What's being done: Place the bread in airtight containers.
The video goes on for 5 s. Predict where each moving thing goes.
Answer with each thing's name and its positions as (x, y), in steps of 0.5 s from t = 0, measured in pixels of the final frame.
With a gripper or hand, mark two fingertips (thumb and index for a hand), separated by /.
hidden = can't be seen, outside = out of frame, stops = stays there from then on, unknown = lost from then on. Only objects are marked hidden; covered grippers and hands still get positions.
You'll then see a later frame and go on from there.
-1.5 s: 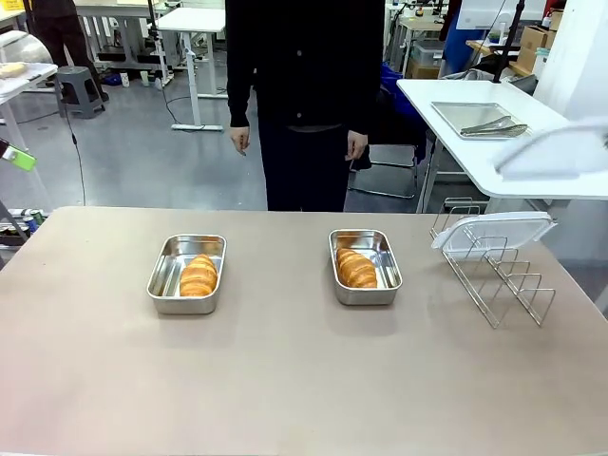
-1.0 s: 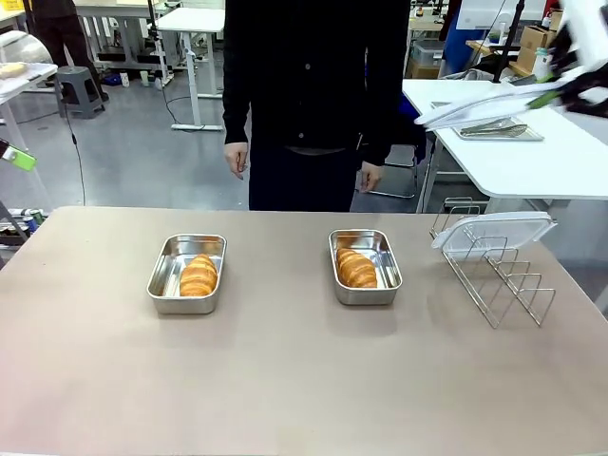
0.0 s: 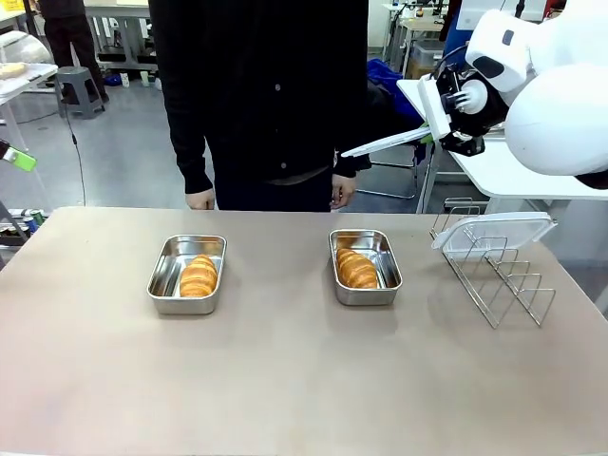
clear plastic lid: (390, 141) (390, 141) (390, 141) (389, 142) (389, 142) (347, 149) (260, 204) (190, 250) (187, 267) stops
hand on the left: (211, 208)/(206, 217) (267, 185)/(265, 195) (323, 162)/(324, 173) (369, 143)/(371, 156) (368, 143)/(371, 156) (326, 148)/(323, 167) (235, 196)/(222, 212) (161, 237)/(140, 251) (157, 256)/(138, 270) (159, 256)/(144, 268) (160, 259)/(148, 270)
hand on the right: (335, 199)/(333, 208) (367, 172)/(365, 182) (398, 144)/(398, 156) (424, 122)/(425, 136) (423, 120)/(424, 135) (363, 130)/(379, 149) (286, 189)/(301, 206) (224, 239)/(239, 255) (220, 254)/(236, 269) (220, 254)/(229, 270) (220, 256)/(226, 272)
robot's right gripper: (419, 132)/(422, 139) (420, 132)/(422, 139) (420, 131)/(422, 139) (420, 132)/(422, 139) (418, 121)/(426, 148) (434, 95)/(437, 129) (509, 93)/(506, 128) (578, 149)/(581, 174) (580, 154)/(583, 180) stops

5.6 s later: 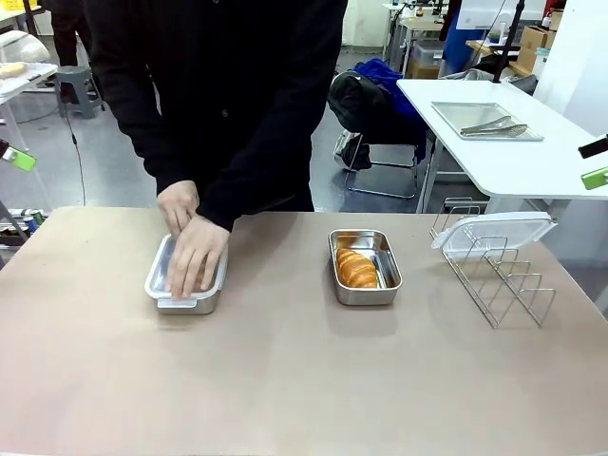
clear plastic lid: (494, 234) (494, 234) (494, 234) (494, 233) (494, 230) (493, 227) (479, 212) (456, 188) (433, 164) (424, 153) (427, 155)
hand on the left: (193, 219)/(181, 237) (191, 219)/(180, 231) (195, 211)/(185, 220) (200, 200)/(193, 206) (199, 203)/(193, 210) (198, 207)/(193, 215) (213, 202)/(210, 212) (239, 191)/(237, 205) (265, 181)/(265, 198) (324, 154)/(326, 185) (391, 140)/(397, 174)
hand on the right: (204, 289)/(186, 297) (207, 291)/(192, 305) (228, 252)/(224, 264) (267, 194)/(270, 200) (293, 193)/(293, 200) (318, 192)/(316, 200) (335, 191)/(333, 199) (346, 188)/(344, 197) (357, 186)/(355, 195) (403, 160)/(404, 170) (453, 131)/(459, 145)
robot's right gripper: (580, 155)/(582, 181) (525, 176)/(532, 214) (503, 196)/(515, 237) (492, 215)/(500, 238) (494, 212)/(502, 232) (503, 221)/(506, 227) (524, 182)/(525, 185) (556, 112)/(556, 113) (470, 137)/(474, 145) (447, 144)/(450, 151) (449, 145)/(452, 153)

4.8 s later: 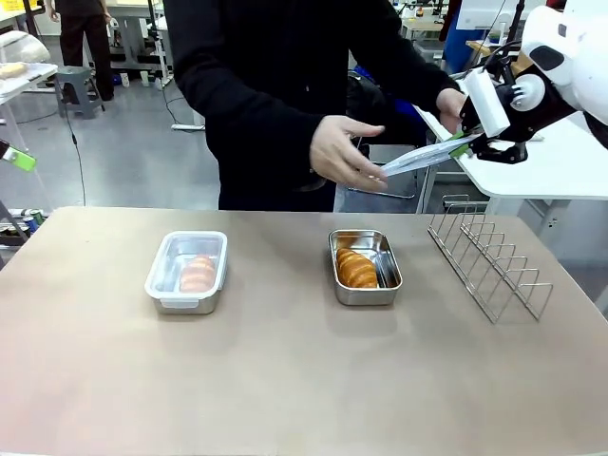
clear plastic lid: (427, 155) (427, 155) (415, 158) (402, 162) (389, 195) (374, 236) (366, 260) stops
hand on the left: (384, 128)/(386, 177) (403, 157)/(413, 169) (393, 163)/(405, 183) (383, 170)/(398, 197) (366, 198)/(371, 225) (348, 232)/(340, 257) (337, 252)/(321, 273) (337, 252)/(323, 268) (338, 260)/(335, 274) (345, 290)/(360, 297) (338, 291)/(348, 290)
hand on the right: (454, 130)/(460, 141) (450, 132)/(459, 152) (442, 139)/(448, 163) (434, 145)/(436, 174) (419, 180)/(425, 206) (402, 223)/(413, 243) (392, 248)/(407, 263) (391, 247)/(405, 259) (384, 243)/(393, 253) (360, 219)/(369, 229) (361, 215)/(367, 223)
robot's right gripper: (448, 145)/(451, 153) (450, 145)/(453, 153) (447, 129)/(461, 166) (452, 118)/(469, 167) (534, 68)/(542, 113) outside outside outside stops

